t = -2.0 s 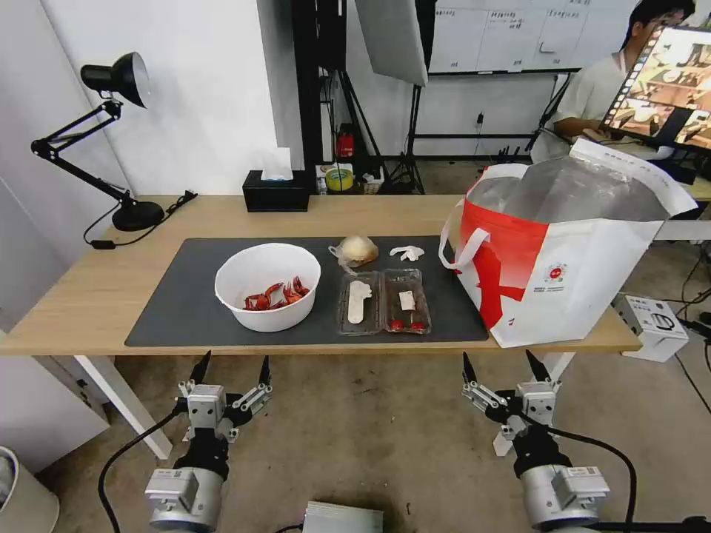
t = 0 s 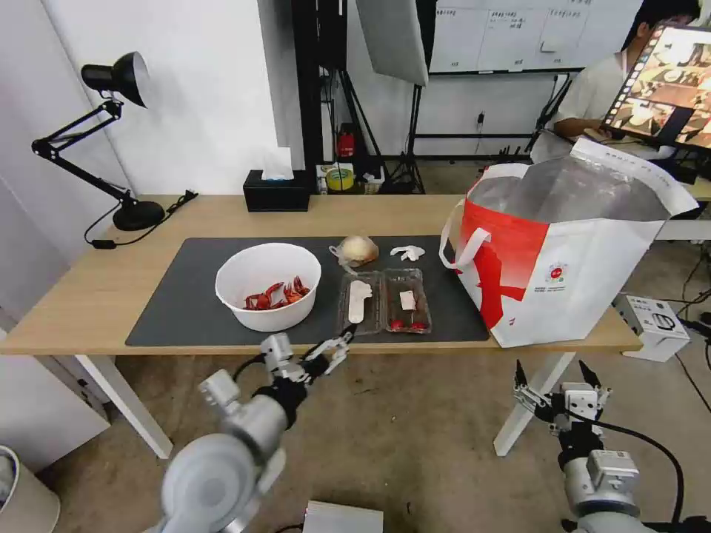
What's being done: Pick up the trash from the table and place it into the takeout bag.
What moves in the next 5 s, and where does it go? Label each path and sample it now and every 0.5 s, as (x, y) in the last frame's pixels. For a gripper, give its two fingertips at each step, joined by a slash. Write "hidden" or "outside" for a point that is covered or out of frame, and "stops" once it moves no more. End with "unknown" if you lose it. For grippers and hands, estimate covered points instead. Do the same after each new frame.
clear plastic clamshell container: (384, 302) (384, 302) (384, 302) (384, 302) (384, 301) (384, 300) (385, 299) (388, 297) (395, 296) (401, 295) (404, 296)
robot's left gripper: (314, 345)/(348, 326) (347, 345)/(376, 320) (364, 347)/(388, 317) (368, 344)/(392, 315) (367, 346)/(391, 318) (358, 333)/(381, 305) (349, 321)/(372, 294) (356, 302)/(384, 280) (365, 294)/(402, 289) (378, 288)/(418, 293) (371, 282)/(410, 302)
robot's right gripper: (581, 364)/(519, 363) (585, 372)/(523, 370) (583, 377)/(522, 374) (574, 387)/(515, 384) (572, 389)/(513, 386) (567, 396)/(509, 392) (565, 399)/(507, 395) (564, 401)/(506, 397) (560, 400)/(503, 395) (561, 400)/(503, 396) (555, 386)/(498, 382)

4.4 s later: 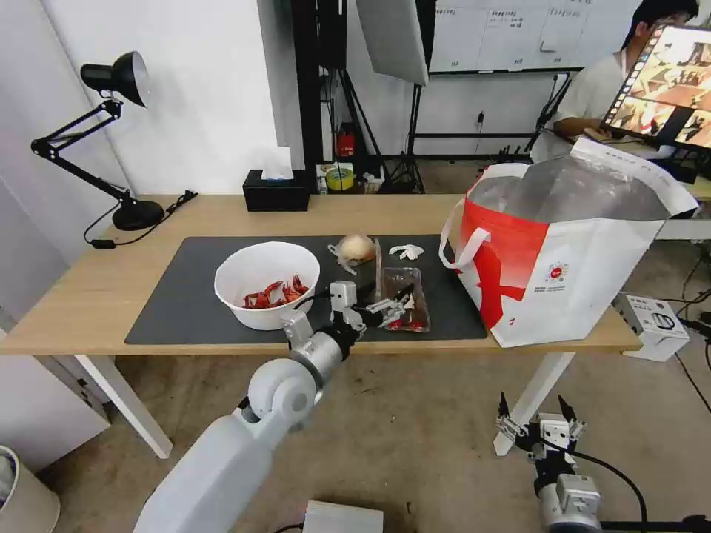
robot's left gripper: (374, 285)/(413, 287) (375, 285)/(416, 300) (381, 285)/(403, 302) (390, 301)/(391, 303) (385, 298)/(385, 299) (400, 303)/(400, 303) (409, 319)/(409, 319) (407, 315)/(407, 315) (396, 316)/(396, 316) stops
robot's right gripper: (561, 400)/(503, 396) (561, 395)/(504, 391) (528, 351)/(475, 346) (498, 329)/(460, 313) (460, 314)/(432, 293) (440, 299)/(413, 277) (435, 300)/(408, 279) (437, 298)/(411, 276) (426, 298)/(400, 277) (419, 299)/(403, 287) (412, 295)/(412, 295)

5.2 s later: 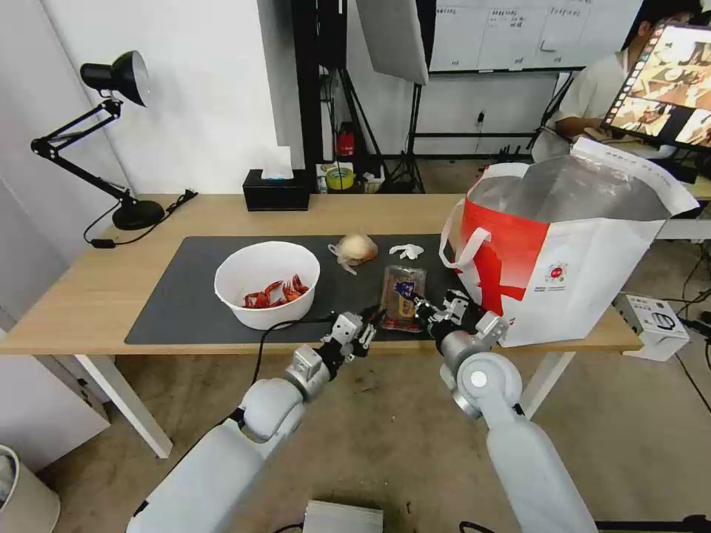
clear plastic clamshell container: (402, 299) (401, 301) (405, 306) (415, 306) (425, 288) (458, 246) (514, 190) (565, 158) (570, 171) (554, 190) hidden
robot's left gripper: (381, 306)/(387, 311) (328, 289)/(361, 302) (268, 290)/(316, 302) (221, 314)/(274, 321) (202, 314)/(258, 322) (195, 320)/(251, 328) (191, 325)/(247, 332) (194, 327)/(249, 333) (198, 327)/(253, 334) (194, 326)/(249, 333) (190, 325)/(247, 331)
robot's right gripper: (413, 296)/(413, 296) (409, 298)/(409, 298) (419, 297)/(419, 296) (422, 300)/(422, 300) (432, 284)/(432, 284) (461, 247)/(461, 247) (539, 172)/(538, 171) (588, 140)/(588, 140) (595, 161)/(595, 161) (579, 182)/(577, 174) (578, 189)/(572, 153)

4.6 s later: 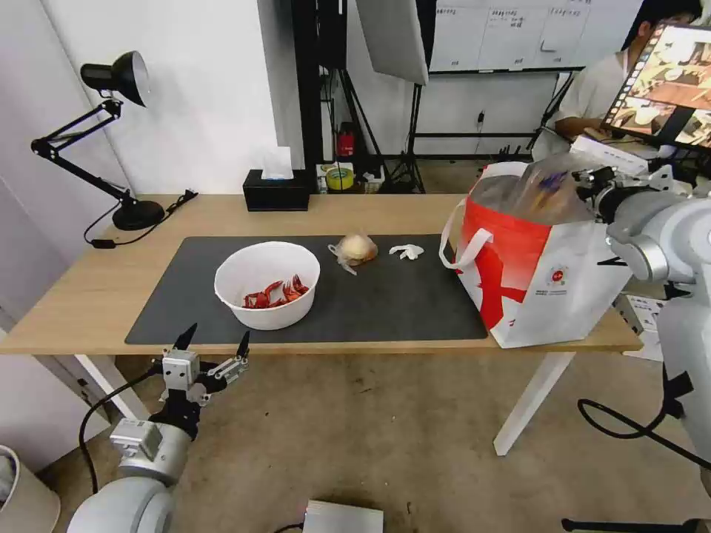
robot's left gripper: (194, 327)/(249, 333) (188, 324)/(245, 330) (183, 322)/(241, 327) (183, 324)/(241, 328) (175, 337)/(232, 339) (168, 350)/(224, 350) (170, 354)/(225, 354) (170, 355)/(225, 354) (167, 353)/(222, 351) stops
robot's right gripper: (579, 186)/(576, 173) (578, 178)/(572, 137) (544, 171)/(508, 149) (522, 254)/(479, 242) (505, 301)/(455, 295) (476, 344)/(426, 341) (475, 356)/(424, 352) (455, 341)/(405, 342) (434, 298)/(389, 300) (422, 268)/(381, 269) (422, 243)/(382, 242)

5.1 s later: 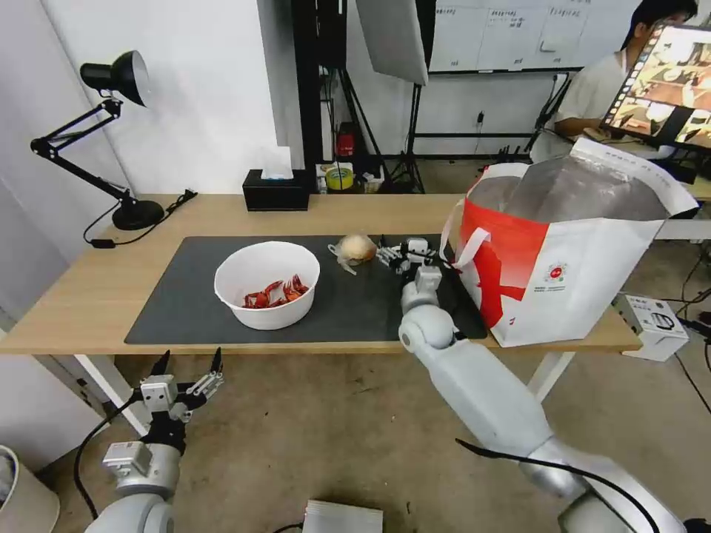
crumpled white tissue: (408, 252) hidden hidden hidden hidden hidden (403, 231) (390, 240) (400, 255) (441, 282) (497, 256)
robot's left gripper: (167, 354)/(220, 350) (166, 351)/(220, 347) (162, 354)/(215, 350) (161, 358)/(213, 353) (162, 359)/(214, 354) (164, 362)/(215, 356) (157, 362)/(210, 356) (154, 360)/(207, 356) (149, 361)/(203, 357) (161, 356)/(213, 354) (158, 354)/(211, 353)
robot's right gripper: (422, 239)/(383, 237) (431, 234)/(391, 234) (430, 233)/(391, 234) (428, 246)/(392, 250) (417, 251)/(399, 253) (408, 253)/(408, 253) (398, 244)/(398, 244) (376, 250)/(375, 250) (388, 268)/(388, 268) (428, 294)/(427, 295) (467, 277)/(467, 277)

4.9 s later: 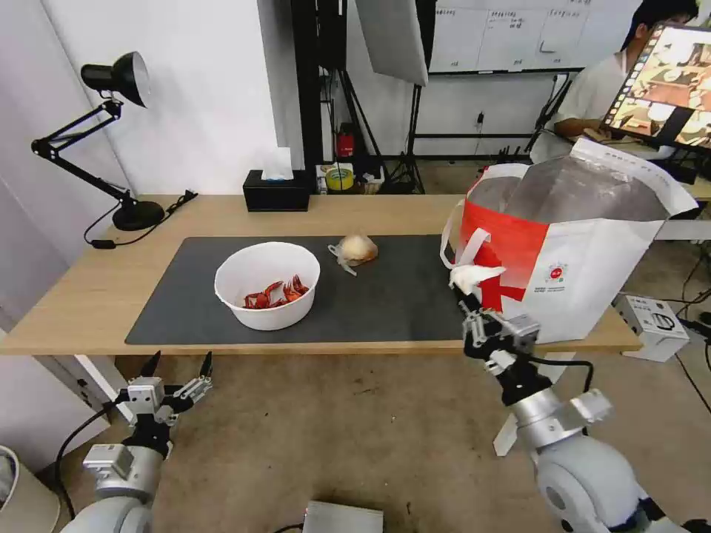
crumpled white tissue: (474, 277) (588, 175) (631, 141) (638, 141) (603, 171) (593, 175) hidden hidden hidden hidden hidden
robot's left gripper: (157, 355)/(210, 354) (161, 354)/(214, 355) (160, 339)/(215, 340) (176, 320)/(233, 324) (183, 323)/(240, 328) stops
robot's right gripper: (454, 288)/(454, 288) (567, 186)/(566, 186) (609, 125)/(609, 125) (627, 147)/(626, 147) (583, 177)/(583, 177) (584, 189)/(566, 184) (611, 192)/(563, 181) (625, 167)/(561, 175) (630, 171)/(564, 187) (622, 150)/(558, 152) (588, 187)/(524, 190)

